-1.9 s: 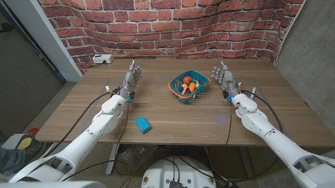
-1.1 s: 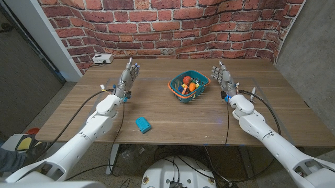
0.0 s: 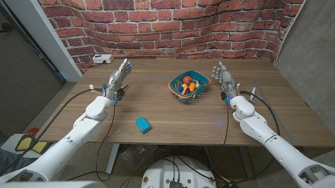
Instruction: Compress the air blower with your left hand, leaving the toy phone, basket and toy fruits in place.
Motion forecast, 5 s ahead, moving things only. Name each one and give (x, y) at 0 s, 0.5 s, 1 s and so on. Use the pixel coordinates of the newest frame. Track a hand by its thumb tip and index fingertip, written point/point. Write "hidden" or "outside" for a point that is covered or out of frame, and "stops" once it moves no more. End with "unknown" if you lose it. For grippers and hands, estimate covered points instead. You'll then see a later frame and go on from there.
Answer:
left robot hand: (126, 59)/(130, 63) (124, 61)/(125, 64) (125, 64)/(121, 65) (126, 68)/(118, 67) (126, 71)/(114, 69) (126, 73)/(110, 71) (127, 77)/(111, 73) (127, 81)/(111, 76) (125, 86)/(112, 79) (124, 90)/(112, 82) (122, 93)/(112, 85)
right robot hand: (220, 62)/(214, 67) (219, 63)/(213, 68) (220, 64)/(214, 69) (220, 65)/(214, 70) (221, 66)/(215, 72) (221, 67)/(216, 72) (221, 67)/(215, 72) (220, 67)/(215, 73) (220, 68)/(215, 74) stops

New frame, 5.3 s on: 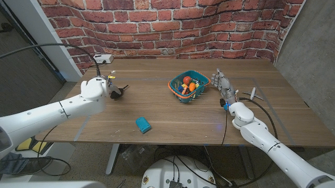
black rubber air blower: (118, 93) (118, 93) (118, 93) (119, 93) (120, 92) (121, 92) (121, 89) (121, 85) (124, 79) (129, 73) (135, 72)
left robot hand: (120, 94)/(112, 86) (120, 96)/(114, 88) (120, 98)/(115, 88) (119, 98)/(116, 88) (119, 97)/(117, 88) (120, 96)/(118, 88) (120, 93)/(118, 85) (121, 89)/(118, 81) (123, 84)/(120, 76) (128, 79)/(124, 70) (135, 78)/(131, 68)

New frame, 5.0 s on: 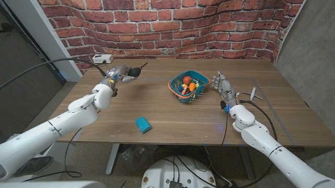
black rubber air blower: (135, 72) (138, 72) (140, 73) (140, 73) (140, 73) (140, 73) (141, 72) (141, 72) (141, 72) (142, 72) (145, 75)
left robot hand: (135, 78)/(130, 68) (138, 78)/(133, 68) (139, 78)/(134, 69) (138, 77)/(136, 70) (138, 78)/(136, 70) (138, 78)/(135, 70) (141, 78)/(135, 70) (143, 78)/(135, 70) (144, 78)/(136, 69) (145, 78)/(138, 69) (146, 81)/(140, 72)

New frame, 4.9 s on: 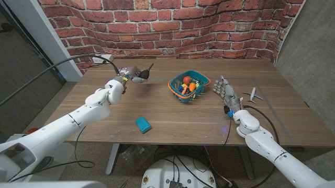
black rubber air blower: (144, 75) (146, 78) (146, 80) (146, 86) stops
left robot hand: (146, 80)/(140, 72) (147, 84)/(142, 75) (147, 86)/(143, 77) (150, 90)/(147, 81) (153, 93)/(150, 84) (152, 88)/(149, 81) (151, 79)/(147, 74) (149, 71)/(146, 69) (145, 63)/(144, 65) (139, 59)/(141, 62) (135, 59)/(140, 64)
right robot hand: (221, 76)/(216, 81) (221, 76)/(216, 81) (221, 77)/(216, 83) (222, 77)/(217, 83) (222, 77)/(217, 83) (222, 77)/(217, 83) (222, 76)/(217, 82) (222, 75)/(216, 80) (221, 73)/(216, 78) (223, 69)/(216, 74) (224, 66)/(217, 71)

